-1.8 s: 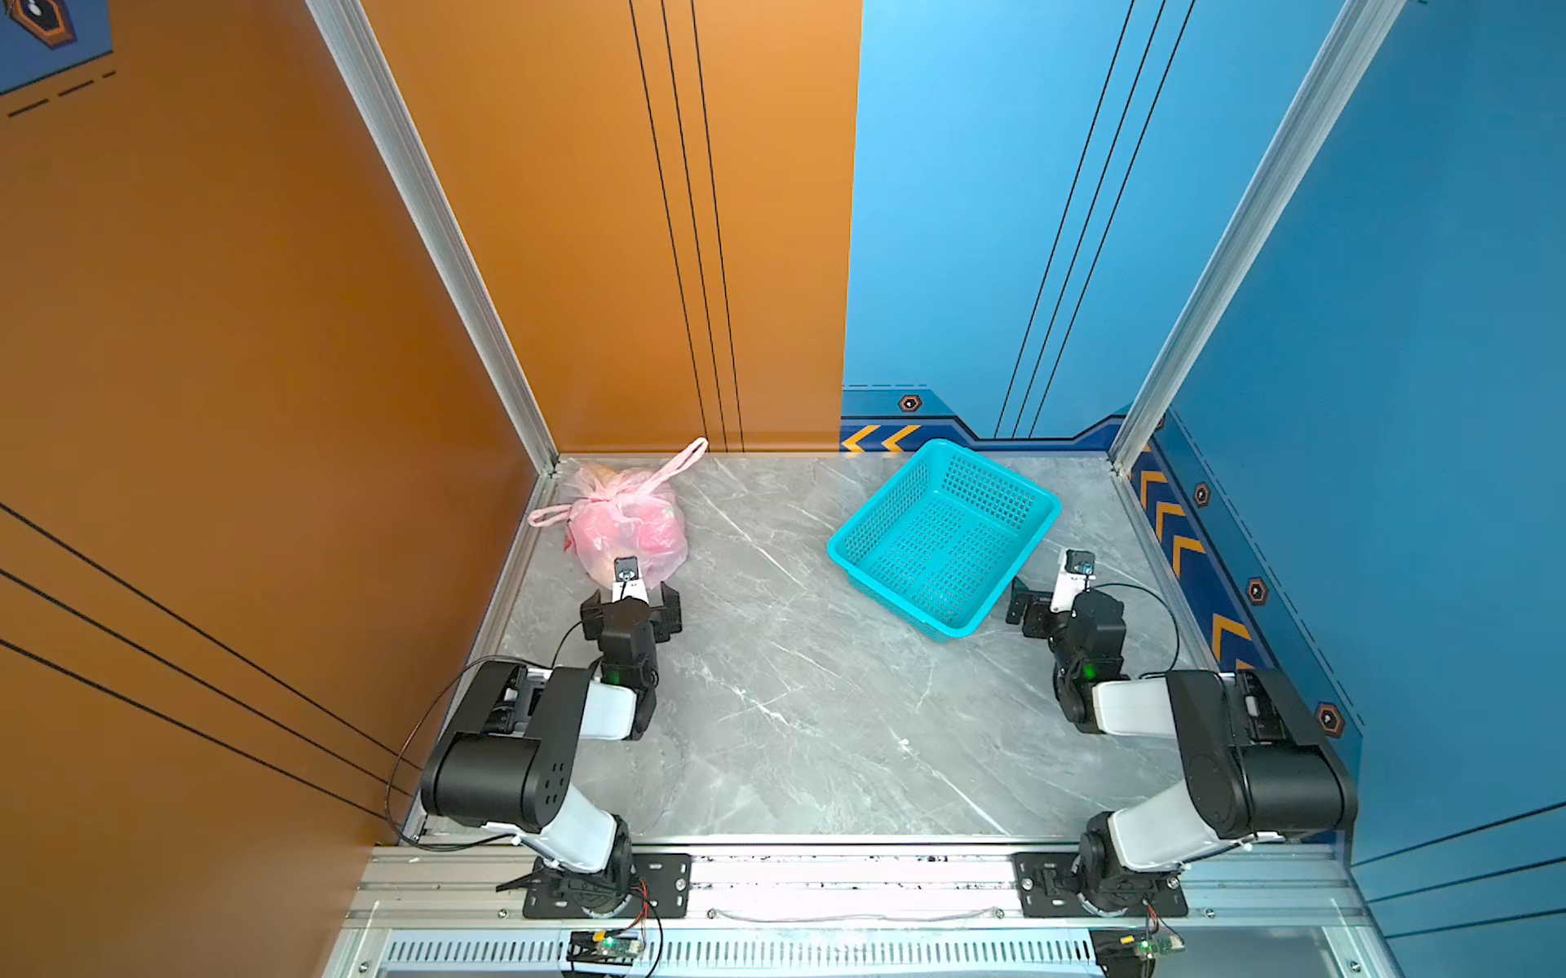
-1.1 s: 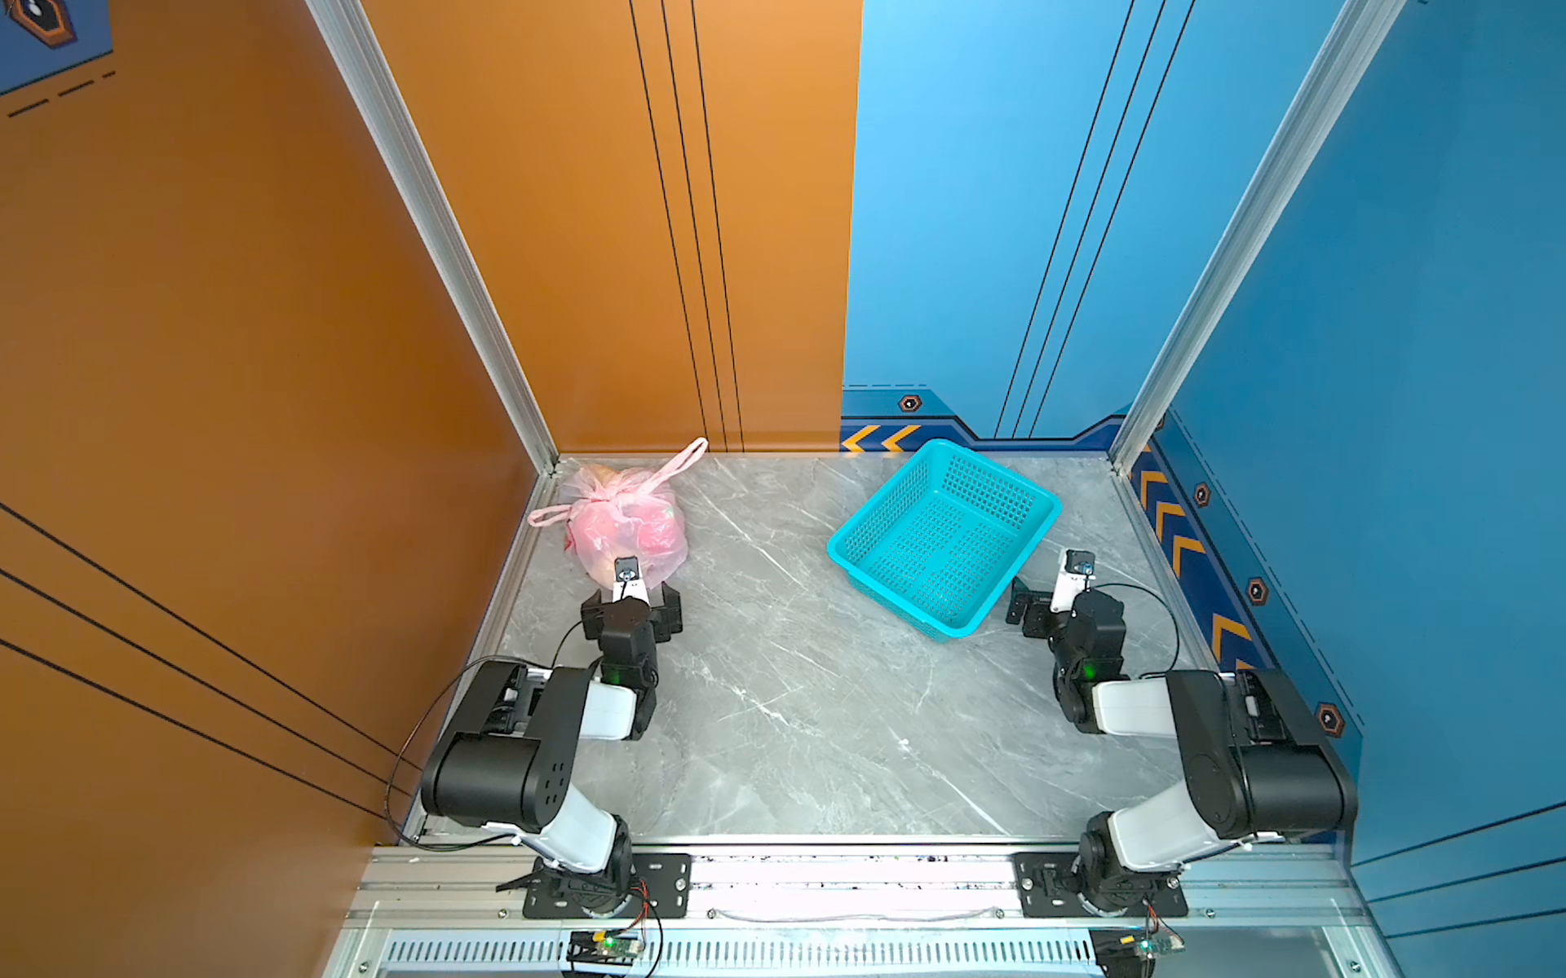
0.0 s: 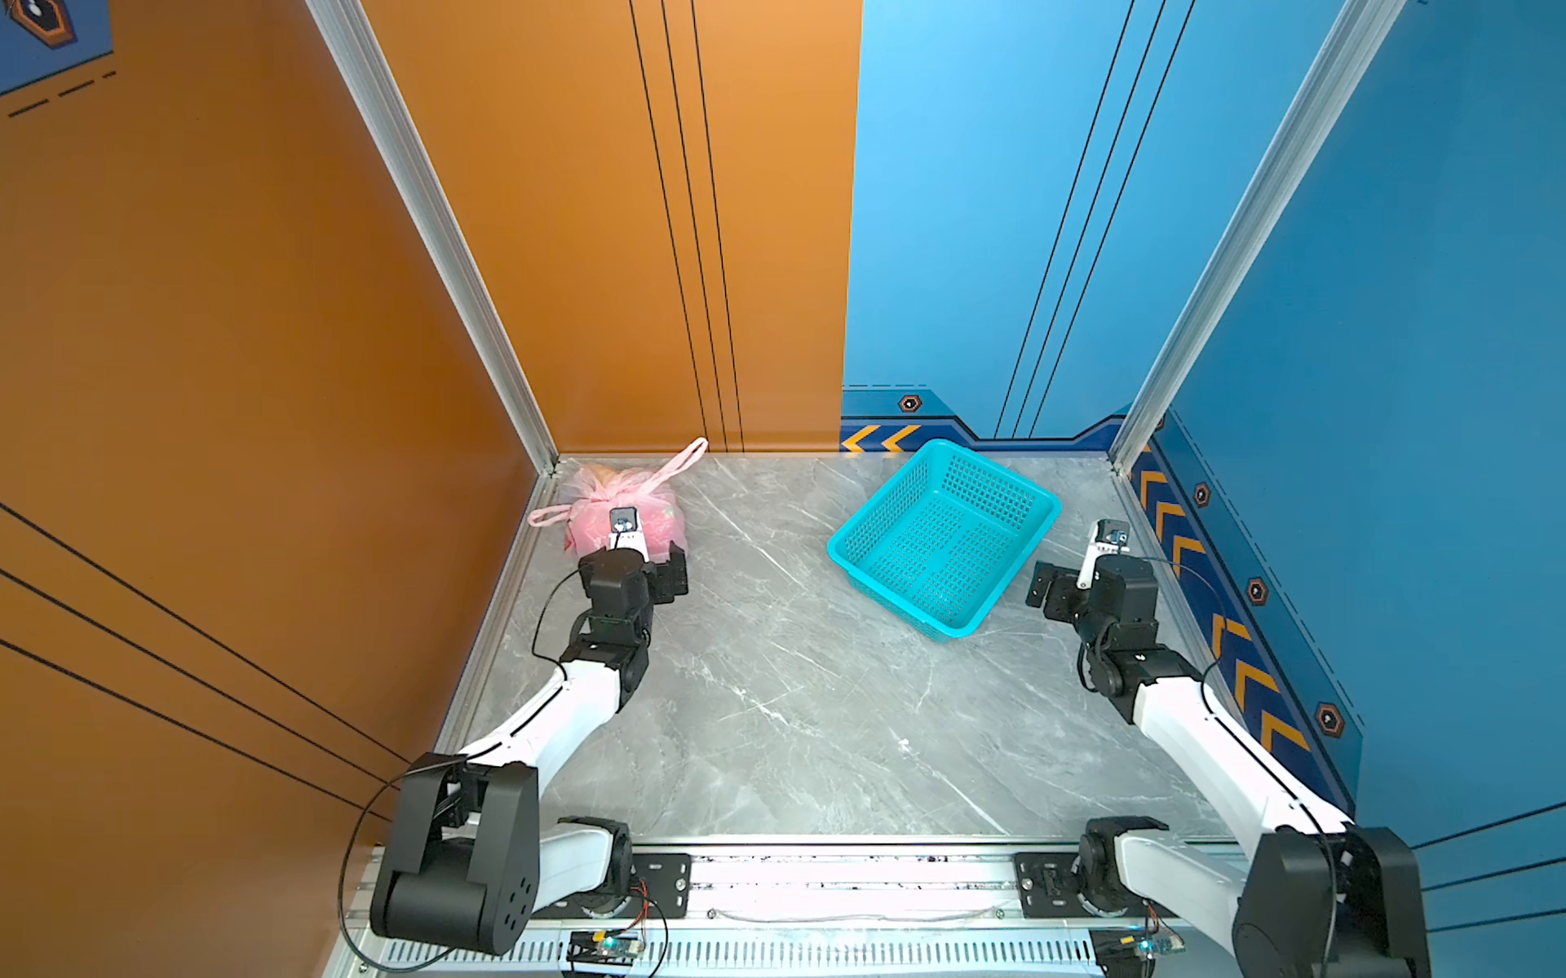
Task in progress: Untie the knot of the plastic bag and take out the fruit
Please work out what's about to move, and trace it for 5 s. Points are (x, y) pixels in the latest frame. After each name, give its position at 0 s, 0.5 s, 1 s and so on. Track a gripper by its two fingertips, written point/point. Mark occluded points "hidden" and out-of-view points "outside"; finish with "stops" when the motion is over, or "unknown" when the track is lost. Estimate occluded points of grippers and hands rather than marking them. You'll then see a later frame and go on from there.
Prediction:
teal plastic basket: (944, 535) (944, 535) (953, 544) (970, 553) (975, 555) (979, 556) (1000, 550) (1048, 532) (1083, 522) stops
robot's left gripper: (610, 550)/(673, 546) (662, 571)/(721, 566) (684, 575)/(742, 570) (693, 583)/(751, 580) (704, 596)/(761, 593) (701, 599)/(759, 595) (700, 606)/(758, 602) (702, 608)/(759, 603) (709, 600)/(766, 595) (688, 564)/(748, 555) (597, 510)/(654, 485)
robot's right gripper: (1037, 565)/(1102, 577) (988, 566)/(1056, 572) (993, 600)/(1059, 600) (1041, 604)/(1111, 607) (918, 541)/(982, 536) (880, 555)/(922, 549) (911, 563)/(926, 561) (968, 555)/(975, 554) (1003, 534)/(1010, 533) (976, 524)/(1015, 519) (955, 497)/(1011, 491)

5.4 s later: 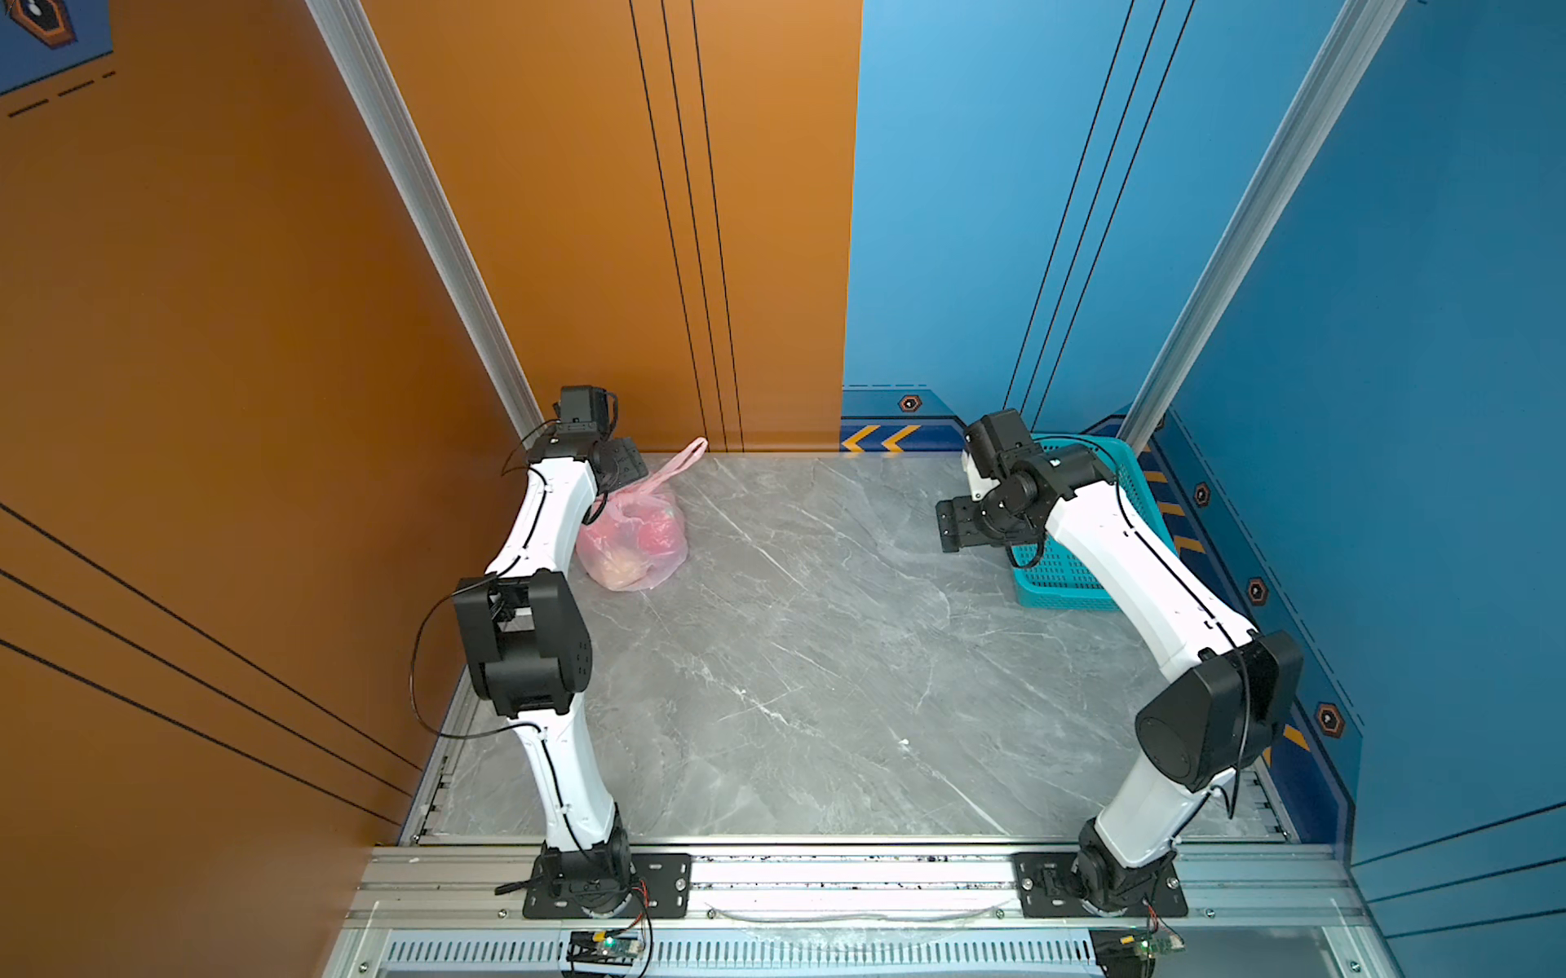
pink plastic bag: (629, 528) (629, 531) (690, 549) (751, 568) (810, 652) (833, 693) stops
robot's left gripper: (584, 486)/(631, 465) (608, 504)/(634, 494) (644, 504)/(645, 504) (751, 531)/(752, 531) (833, 647)/(834, 647) (822, 664)/(845, 676) (788, 691)/(829, 709) (807, 692)/(840, 703) (832, 696)/(833, 697) (808, 690)/(809, 691) (793, 684)/(794, 684)
robot's right gripper: (944, 536)/(1003, 531) (950, 539)/(1013, 536) (951, 541)/(1013, 537) (957, 544)/(1019, 543) (973, 556)/(1035, 557) (914, 602)/(965, 591) (873, 636)/(914, 610) (871, 640)/(909, 612) (852, 660)/(880, 632) (859, 636)/(860, 636) (838, 660)/(856, 639)

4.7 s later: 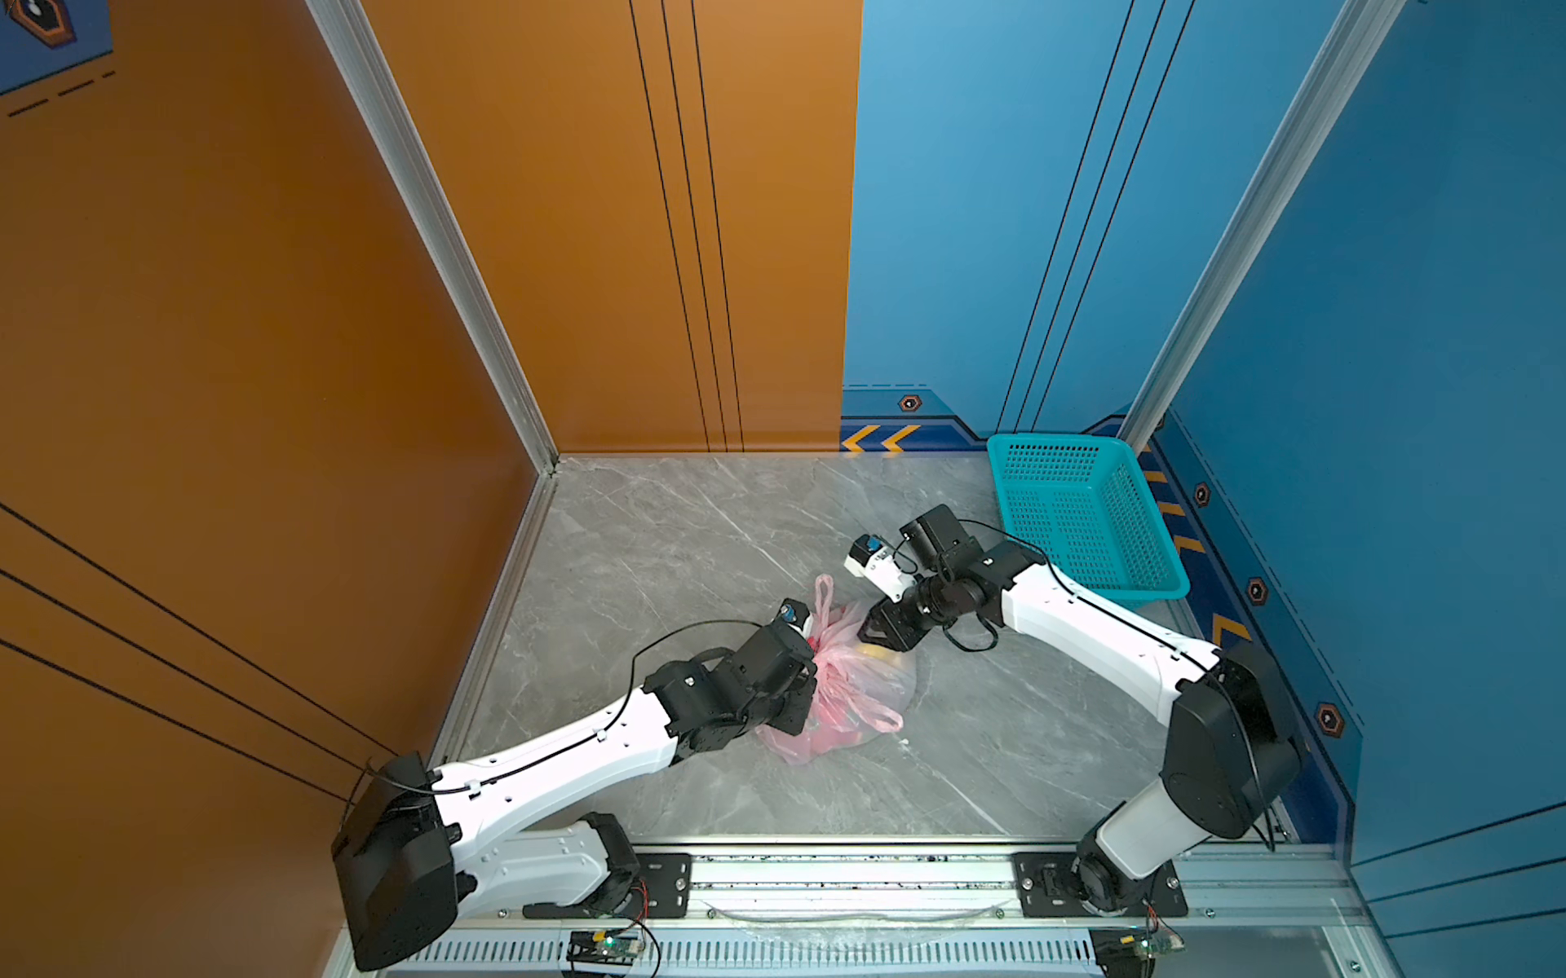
pink plastic bag: (834, 682) (834, 682) (837, 678) (847, 672) (846, 668) (832, 662) (830, 652) stops
round red fruit: hidden hidden (812, 638) (814, 636) (813, 628) (803, 620) (800, 609) (800, 603) hidden hidden hidden
light green fruit: hidden hidden hidden (847, 648) (841, 644) (829, 639) (827, 624) (832, 615) hidden hidden hidden
robot's left gripper: (797, 684)/(798, 685) (791, 682)/(792, 683) (782, 675)/(784, 675) (757, 677)/(758, 678) (751, 659)/(752, 660) (730, 641)/(731, 642) (732, 635)/(733, 635) (721, 616)/(762, 632) (795, 609)/(843, 653) (820, 619)/(840, 638) (804, 618)/(805, 619)
robot's right gripper: (859, 638)/(870, 628) (828, 673)/(842, 656) (856, 639)/(856, 638) (931, 636)/(932, 636) (896, 629)/(936, 607) (867, 643)/(899, 606) (870, 626)/(872, 624) (906, 593)/(907, 593) (898, 596)/(899, 595) (899, 601)/(900, 601) (910, 595)/(911, 594)

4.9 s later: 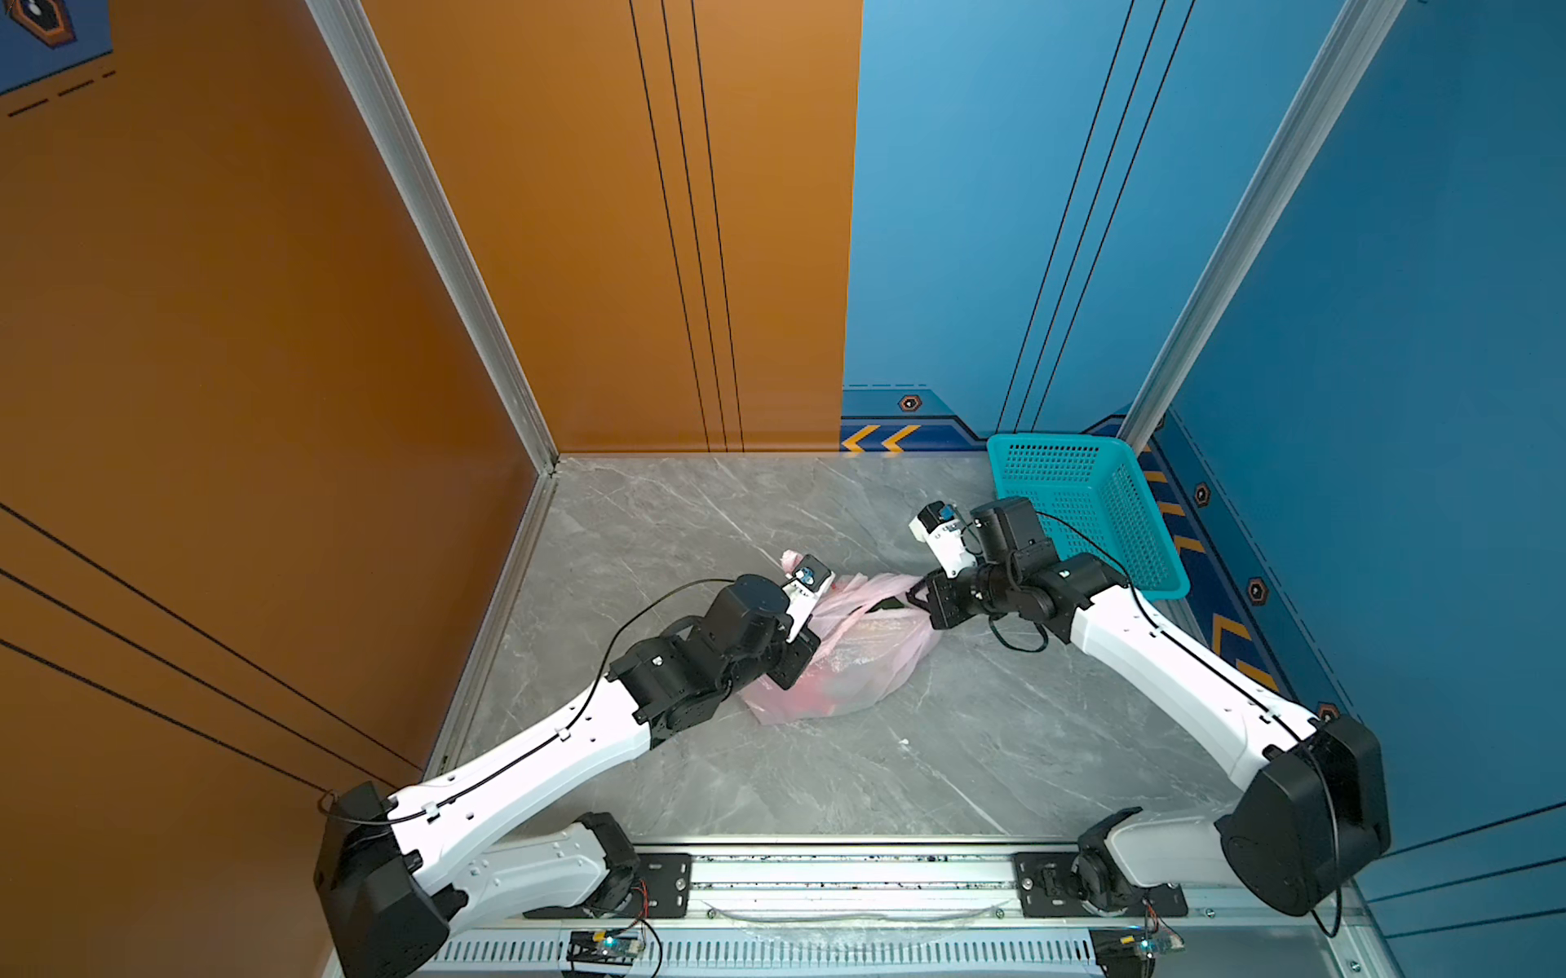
pink plastic bag: (839, 645) (841, 648) (848, 661) (851, 658) (851, 655) (853, 652) (867, 654) (873, 668) stops
light green fruit: hidden hidden hidden hidden hidden (846, 633) (853, 639) (871, 653) (880, 658) stops
yellow banana: hidden hidden (861, 645) hidden hidden (880, 643) (892, 656) (902, 679) stops
robot's left gripper: (807, 617)/(808, 618) (772, 618)/(774, 619) (768, 635)/(770, 635) (761, 638)/(762, 639) (764, 648)/(765, 648) (757, 640)/(770, 649) (760, 631)/(827, 656) (760, 633)/(803, 638) (752, 635)/(753, 635) stops
robot's right gripper: (909, 597)/(910, 596) (924, 599)/(925, 599) (932, 644)/(933, 644) (930, 626)/(967, 630) (853, 589)/(904, 561) (876, 593)/(877, 592) (882, 612)/(883, 612) (899, 640)/(901, 640) (936, 650)/(966, 654) (854, 609)/(914, 574) (830, 651)/(871, 598)

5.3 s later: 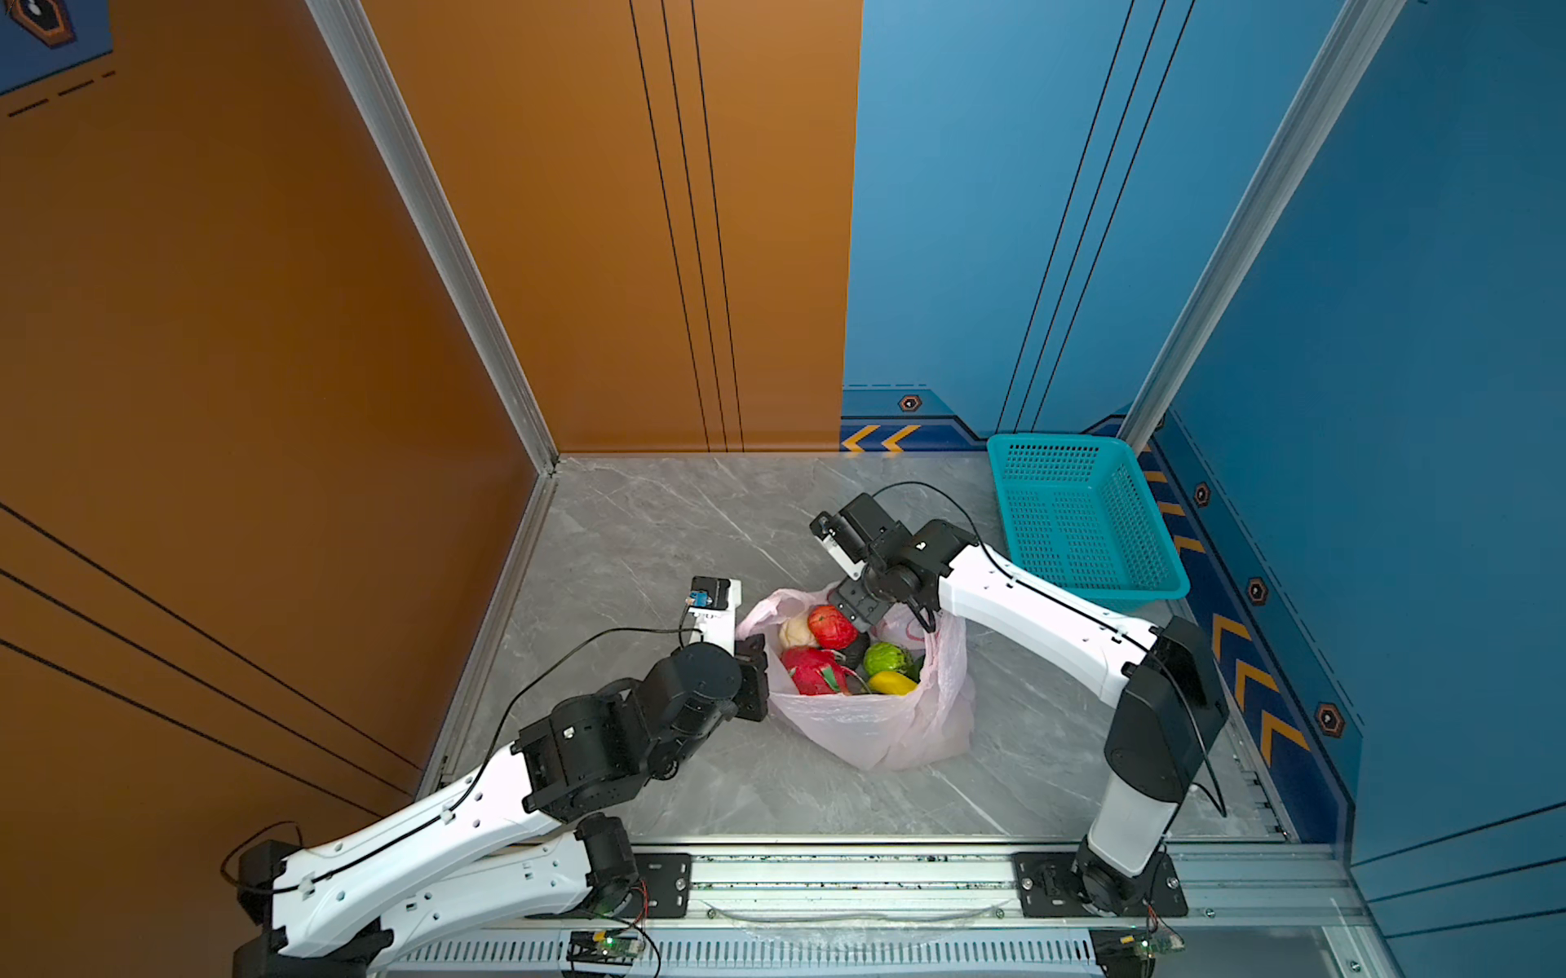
light green fruit: (886, 660) (883, 652) (883, 648) (883, 648) (883, 648) (885, 648) (886, 648) (885, 647) (879, 641) (869, 631) (871, 631)
yellow banana: (893, 685) hidden hidden hidden hidden hidden hidden hidden hidden (888, 650) hidden
robot's left gripper: (762, 640)/(763, 640) (753, 640)/(799, 650) (730, 564)/(805, 580) (819, 545)/(888, 582) (764, 585)/(826, 614) (791, 607)/(797, 608) (801, 588)/(802, 588) (792, 621)/(793, 621) (748, 641)/(749, 640) (744, 638)/(745, 638) (769, 634)/(770, 634)
robot's right gripper: (848, 603)/(887, 562) (866, 531)/(908, 500) (854, 537)/(895, 507) (853, 543)/(893, 514) (858, 543)/(900, 517) (861, 540)/(906, 516) (849, 577)/(904, 555) (913, 596)/(936, 587) (887, 571)/(888, 571) (1002, 615)/(1004, 615) (1013, 632)/(1015, 632)

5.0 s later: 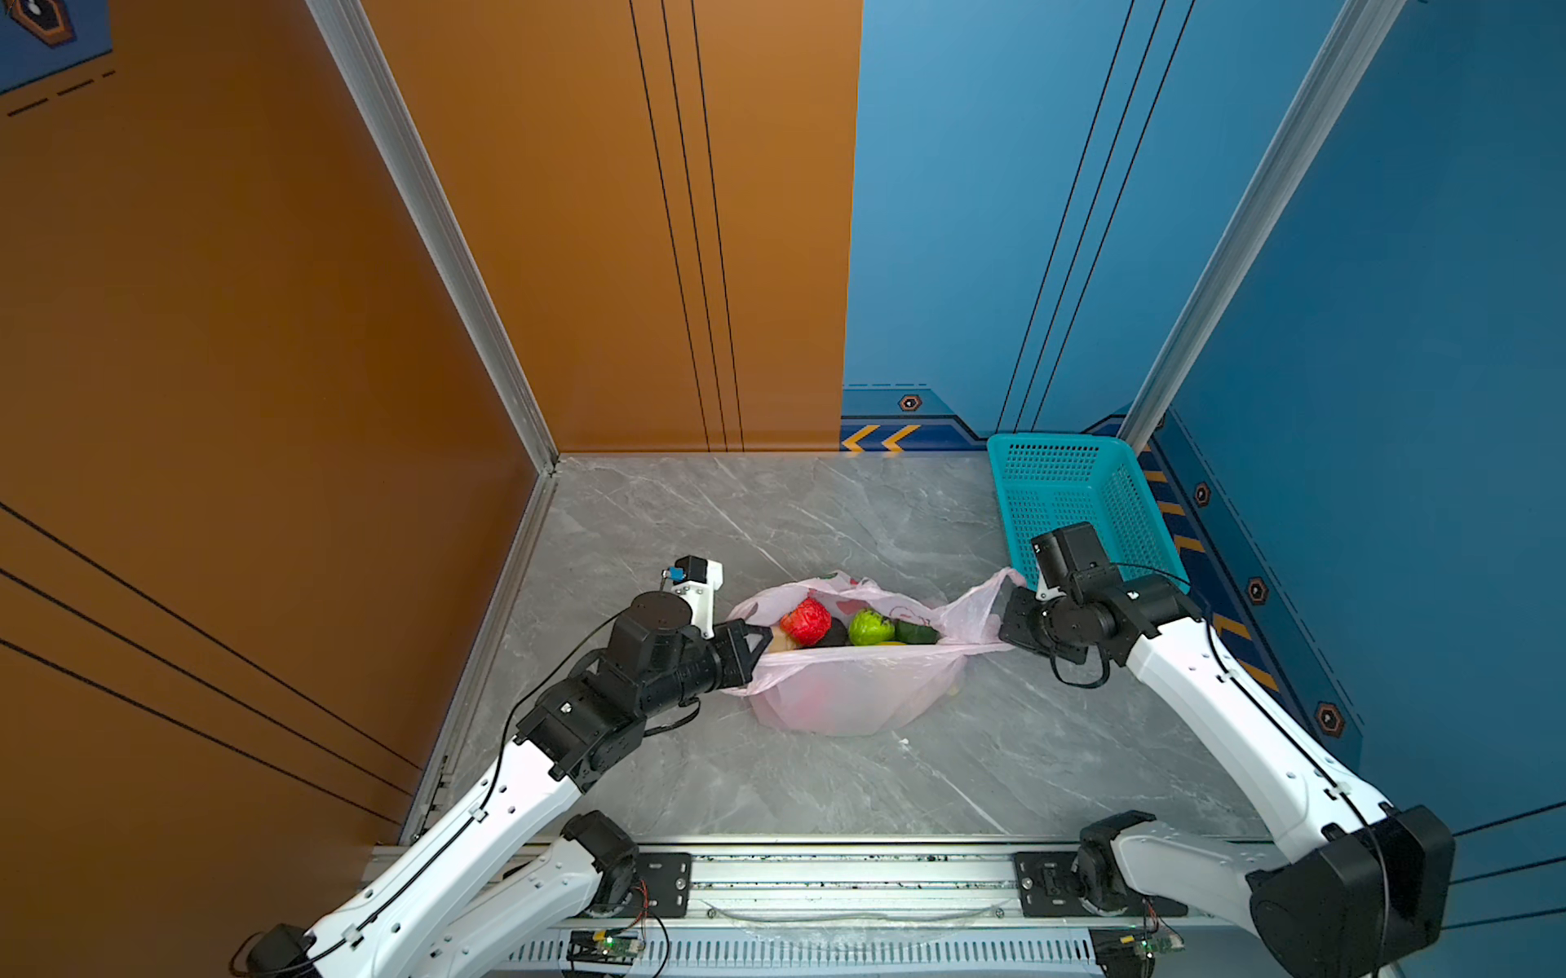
pink plastic bag: (864, 653) (864, 650) (864, 651) (866, 655) (875, 649) (876, 645) (876, 643) (881, 699) stops
red dragon fruit: hidden hidden hidden (815, 670) (819, 683) (815, 680) (815, 682) (822, 702) stops
round red fruit: (805, 621) (805, 621) (806, 622) (812, 625) (823, 637) (815, 633) (815, 636) (822, 648) (823, 652) (817, 650) hidden
robot's left gripper: (769, 634)/(770, 634) (774, 631)/(775, 631) (781, 632)/(781, 632) (781, 642)/(782, 642) (792, 672)/(793, 672) (784, 667)/(785, 667) (780, 666)/(781, 666) (773, 680)/(774, 680) (774, 703)/(775, 703) stops
robot's right gripper: (1013, 632)/(1015, 632) (1006, 627)/(1043, 641) (904, 669)/(950, 673) (826, 611)/(871, 617) (882, 569)/(931, 574) (847, 600)/(900, 595) (854, 685)/(906, 670) (872, 783)/(925, 764) (831, 742)/(890, 728) (794, 712)/(851, 685) (794, 730)/(843, 694)

